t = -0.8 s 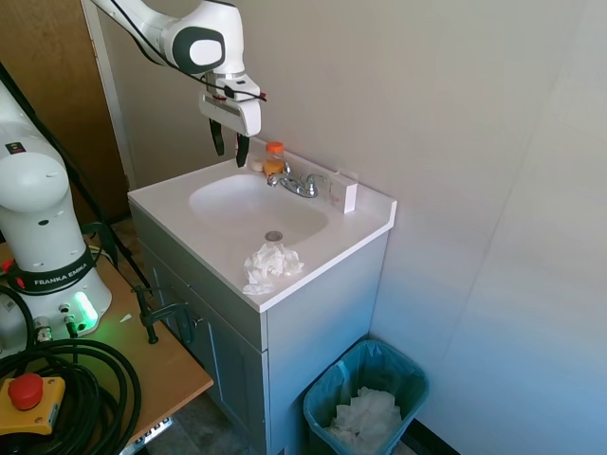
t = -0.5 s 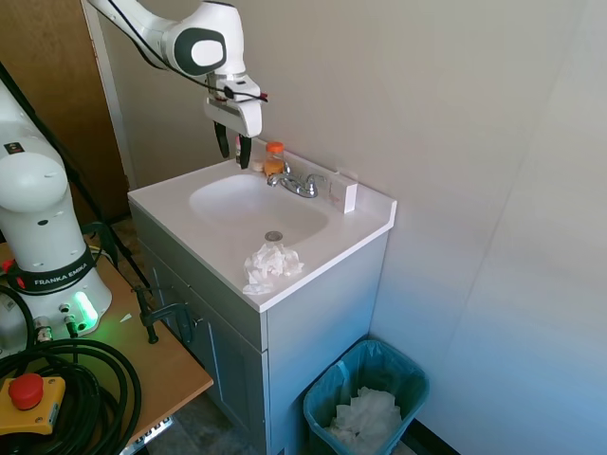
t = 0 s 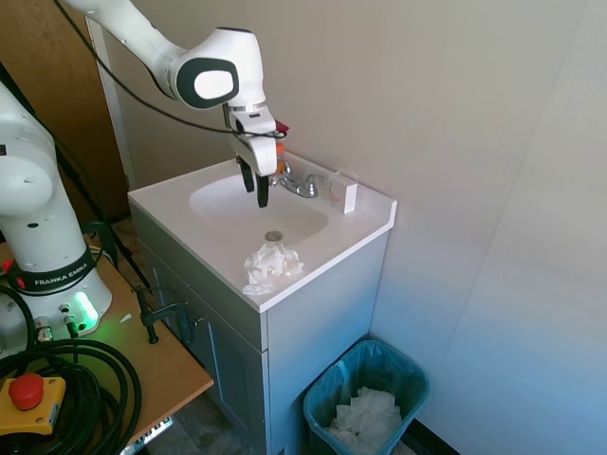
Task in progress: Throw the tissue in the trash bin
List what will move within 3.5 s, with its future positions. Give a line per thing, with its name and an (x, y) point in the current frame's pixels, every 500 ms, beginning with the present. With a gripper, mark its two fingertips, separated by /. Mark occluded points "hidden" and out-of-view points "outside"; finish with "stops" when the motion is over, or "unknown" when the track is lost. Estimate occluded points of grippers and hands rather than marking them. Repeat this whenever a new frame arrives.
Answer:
crumpled white tissue: (271, 266) (271, 266) (271, 260) (271, 254) (301, 251) (342, 278) (364, 316) (353, 363)
robot gripper: (250, 191)/(263, 208) (260, 235)/(270, 256) (264, 246)/(271, 261) (268, 255)/(271, 263) (297, 251)/(299, 256) (338, 274)/(340, 279) (361, 309)/(362, 314) (360, 303)/(362, 318)

